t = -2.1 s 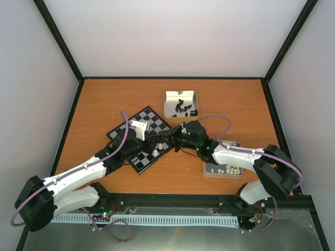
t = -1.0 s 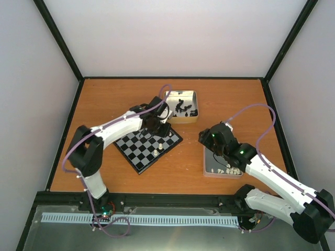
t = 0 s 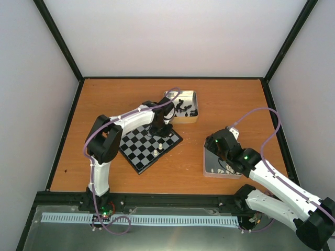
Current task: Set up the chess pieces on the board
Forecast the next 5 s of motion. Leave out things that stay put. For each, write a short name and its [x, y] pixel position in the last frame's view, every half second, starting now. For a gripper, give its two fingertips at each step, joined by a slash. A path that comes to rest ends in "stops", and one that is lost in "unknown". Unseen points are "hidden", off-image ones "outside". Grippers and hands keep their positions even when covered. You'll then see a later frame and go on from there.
pink tin of white pieces: [223, 159] [223, 159] [223, 159] [223, 159] [223, 159] [221, 158] [213, 154] [211, 152] stops
white pawn: [229, 167] [229, 167] [229, 167] hidden hidden hidden [219, 161] [215, 159] hidden hidden hidden
white pawn: hidden hidden hidden hidden hidden [231, 167] [223, 162] [219, 161] hidden hidden [216, 160]
white pawn: hidden hidden hidden hidden hidden [236, 167] [228, 162] [224, 160] hidden hidden [224, 159]
left gripper: [163, 138]/[166, 138] [163, 138]/[166, 138] [163, 137]/[167, 138] [164, 133]/[170, 133] [160, 137]/[165, 134] [153, 143]/[157, 135] [153, 140]/[157, 129] [156, 126]/[160, 113] [156, 125]/[159, 112] stops
right gripper: [206, 139]/[206, 147] [207, 139]/[206, 147] [206, 140]/[206, 148] [205, 144]/[204, 152] [205, 150]/[205, 158] [198, 150]/[198, 157] [188, 139]/[189, 145] [196, 132]/[198, 138] [209, 161]/[217, 163] [210, 161]/[217, 162] [209, 155]/[212, 155]

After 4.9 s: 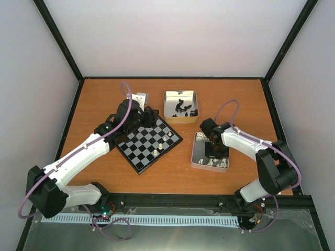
left gripper: [155, 125]/[159, 111] [142, 131]/[146, 119] [131, 140]/[131, 127] [122, 143]/[123, 132] [121, 144]/[122, 133] [121, 144]/[123, 134] [122, 144]/[124, 134] [125, 143]/[126, 132] [128, 140]/[128, 129] stops
right gripper: [210, 157]/[214, 158] [197, 133]/[200, 133] [160, 129]/[163, 129] [158, 135]/[161, 135] [158, 139]/[162, 138] [164, 138]/[168, 138] [172, 135]/[177, 136] [187, 144]/[193, 145] [203, 157]/[211, 158] [209, 159]/[217, 160] [212, 159]/[221, 160]

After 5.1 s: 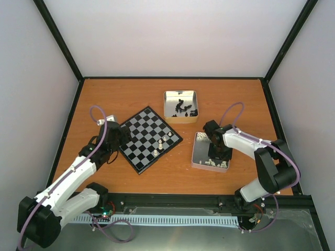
white pawn: hidden hidden hidden [222, 156] [220, 154] [217, 153] [217, 154] [215, 153] [204, 144] [191, 130] [190, 124]
left gripper: [130, 141]/[130, 129] [130, 141]/[131, 129] [131, 141]/[131, 129] [131, 141]/[131, 129] [132, 141]/[131, 129] [136, 140]/[137, 128] [137, 141]/[138, 128] [138, 141]/[140, 129] [151, 139]/[154, 129] [178, 134]/[182, 128] [186, 127]/[186, 123]
right gripper: [214, 158]/[222, 159] [215, 158]/[223, 159] [216, 157]/[224, 158] [216, 154]/[224, 155] [215, 152]/[223, 153] [214, 151]/[220, 152] [214, 152]/[218, 153] [213, 151]/[216, 152] [203, 141]/[205, 143] [191, 127]/[192, 131] [190, 121]/[191, 125]

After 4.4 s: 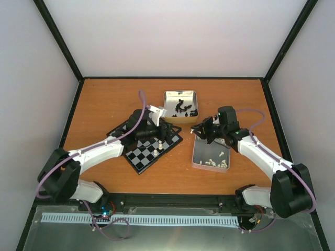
white pawn: [192, 131] [191, 125] [190, 121] hidden hidden hidden [189, 119] [184, 121] hidden hidden hidden
left gripper: [177, 134]/[181, 128] [185, 128]/[186, 124] [189, 123]/[189, 121] [191, 122]/[190, 120] [192, 121]/[191, 119] [192, 121]/[190, 119] [190, 122]/[189, 120] [178, 127]/[178, 125] [140, 145]/[143, 145] [131, 159]/[134, 159] [134, 160]/[136, 159]
right gripper: [191, 128]/[193, 131] [190, 122]/[191, 126] [190, 119]/[191, 123] [189, 118]/[191, 122] [189, 117]/[191, 121] [189, 115]/[191, 121] [190, 115]/[191, 122] [191, 116]/[192, 129] [199, 120]/[205, 132] [202, 126]/[209, 137] [204, 125]/[210, 137]

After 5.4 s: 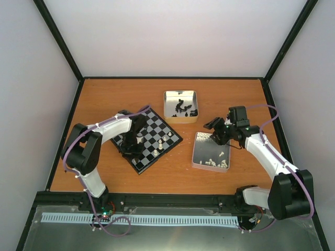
white pawn: [221, 154] [221, 154] [221, 154] [221, 154] hidden hidden [214, 150] [195, 131] [190, 125] stops
left gripper: [134, 160]/[138, 159] [140, 141]/[145, 141] [148, 126]/[149, 112] [149, 124]/[150, 111] [149, 124]/[150, 111] [149, 125]/[150, 111] [152, 126]/[153, 114] [171, 129]/[175, 121] [188, 130]/[188, 124] [190, 126]/[190, 124] [182, 130]/[182, 129]
right gripper: [204, 125]/[210, 137] [212, 132]/[219, 139] [214, 151]/[222, 155] [213, 152]/[221, 155] [215, 153]/[221, 157] [217, 154]/[221, 156] [213, 149]/[216, 150] [195, 128]/[197, 131] [189, 123]/[190, 126] [189, 122]/[190, 126] [192, 122]/[193, 131]

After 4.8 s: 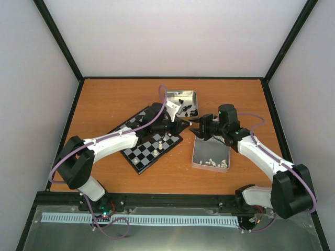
white pawn: [191, 124] hidden hidden hidden hidden [140, 157] stops
left gripper: [191, 125]/[190, 123] [162, 142]/[163, 141] [140, 156]/[143, 155] [139, 157]/[142, 156] [139, 157]/[142, 156] [141, 152]/[146, 150] [146, 142]/[152, 139] [151, 143]/[156, 138] stops
right gripper: [189, 120]/[189, 129] [198, 125]/[202, 136] [204, 129]/[211, 141] [204, 130]/[211, 142] [204, 131]/[212, 143] [206, 135]/[215, 145] [215, 153]/[224, 158] [209, 158]/[219, 160] [206, 161]/[215, 162] [206, 155]/[213, 156] [204, 152]/[211, 153]

